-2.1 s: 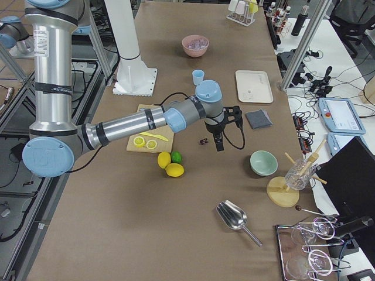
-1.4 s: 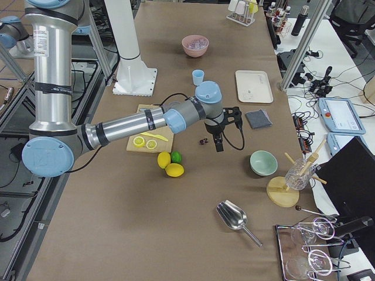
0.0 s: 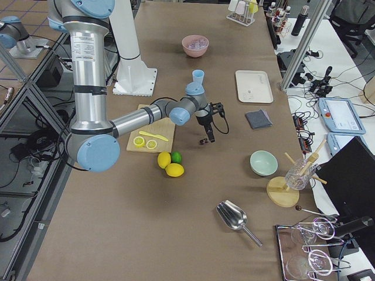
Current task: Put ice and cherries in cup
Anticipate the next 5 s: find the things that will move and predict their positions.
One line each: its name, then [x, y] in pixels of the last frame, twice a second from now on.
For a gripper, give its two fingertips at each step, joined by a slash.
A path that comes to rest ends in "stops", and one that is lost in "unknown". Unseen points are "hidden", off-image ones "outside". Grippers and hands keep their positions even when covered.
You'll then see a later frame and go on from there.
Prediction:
dark red cherries: [203, 141] [203, 141] [203, 141] [203, 141] [206, 124] [208, 105] [208, 91] [203, 83] [198, 75] hidden hidden
robot's right gripper: [209, 131]/[213, 142] [206, 135]/[209, 144] [207, 138]/[209, 142] [206, 138]/[208, 142] [207, 137]/[207, 137] [214, 116]/[214, 116] [212, 83]/[212, 83] [202, 66]/[202, 67] [199, 67]/[199, 68] [199, 69]/[199, 69] [198, 65]/[197, 74]

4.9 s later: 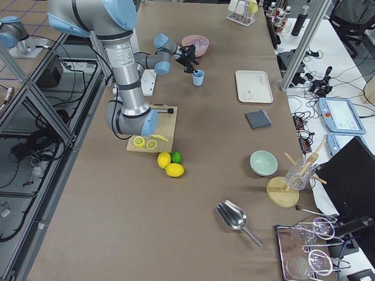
robot's right gripper: [198, 66]/[197, 73] [197, 66]/[196, 77] [204, 74]/[204, 84] [214, 102]/[217, 111] [212, 138]/[211, 151] [200, 167]/[200, 185] [187, 179]/[184, 199] [188, 178]/[186, 199] [191, 180]/[191, 201] [190, 182]/[189, 202] [189, 182]/[188, 203]

